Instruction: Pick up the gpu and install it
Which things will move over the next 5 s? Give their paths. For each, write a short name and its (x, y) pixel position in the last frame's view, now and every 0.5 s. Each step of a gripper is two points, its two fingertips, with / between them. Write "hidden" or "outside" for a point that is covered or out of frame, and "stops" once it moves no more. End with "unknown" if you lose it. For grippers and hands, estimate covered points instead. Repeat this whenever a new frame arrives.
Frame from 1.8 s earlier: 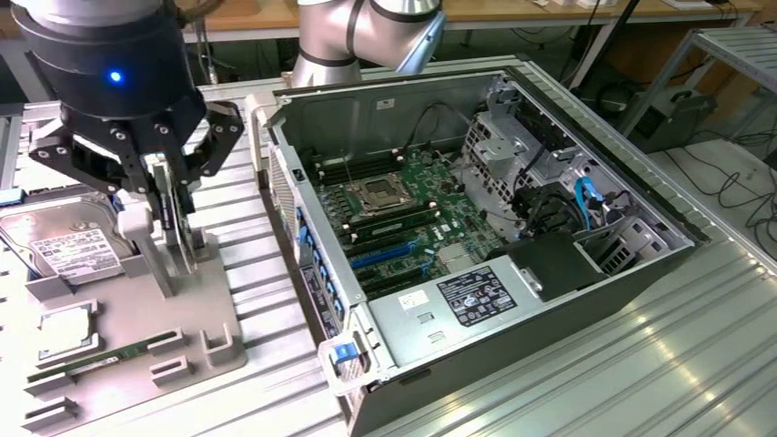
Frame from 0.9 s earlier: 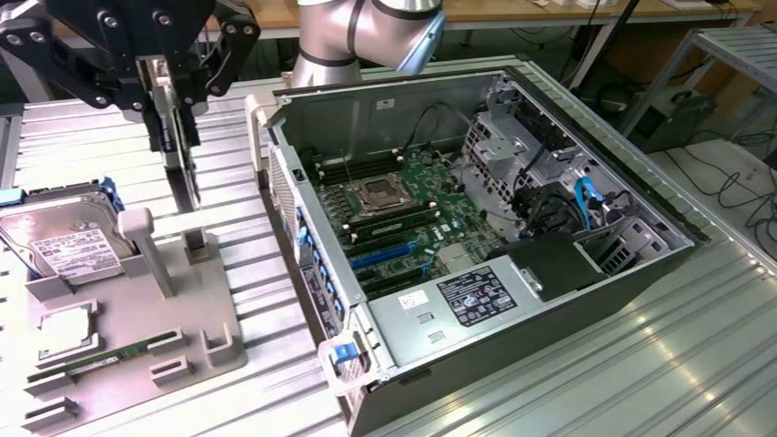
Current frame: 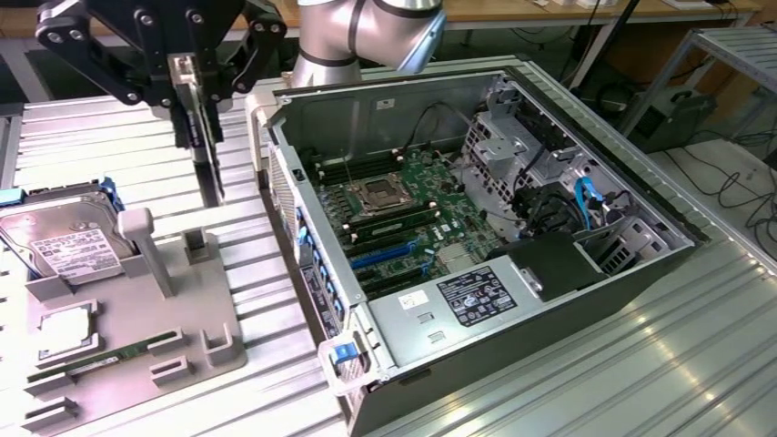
green graphics card with black fan: (204, 140) (214, 138) (224, 137) (234, 135) (244, 134) (258, 132) (270, 130) (280, 128) (292, 126) (302, 124) (312, 123)
gripper: (214, 137)/(189, 140) (224, 135)/(200, 138) (232, 134)/(209, 137) (242, 132)/(219, 135) (251, 131)/(228, 134) (262, 129)/(240, 132) (272, 128)/(251, 131) (283, 126)/(262, 129) (295, 124)/(274, 127) (303, 123)/(282, 126) (311, 122)/(291, 125)

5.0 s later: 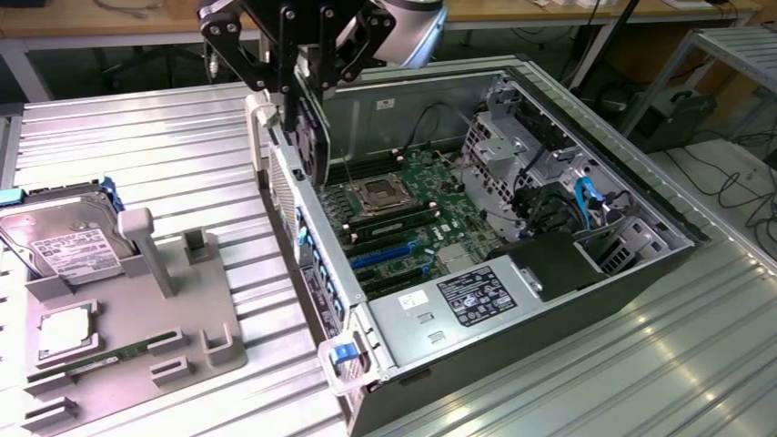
green graphics card with black fan: (312, 123) (321, 121) (333, 119) (349, 116) (364, 113) (378, 112) (391, 110) (403, 108) (415, 106) (426, 104) (437, 102)
gripper: (311, 122)/(291, 125) (319, 121)/(299, 124) (330, 119)/(310, 122) (349, 117)/(330, 119) (363, 115)/(344, 117) (376, 113)/(358, 115) (390, 111)/(373, 113) (401, 109)/(385, 111) (413, 108)/(396, 110) (425, 106)/(409, 108) (436, 104)/(420, 106)

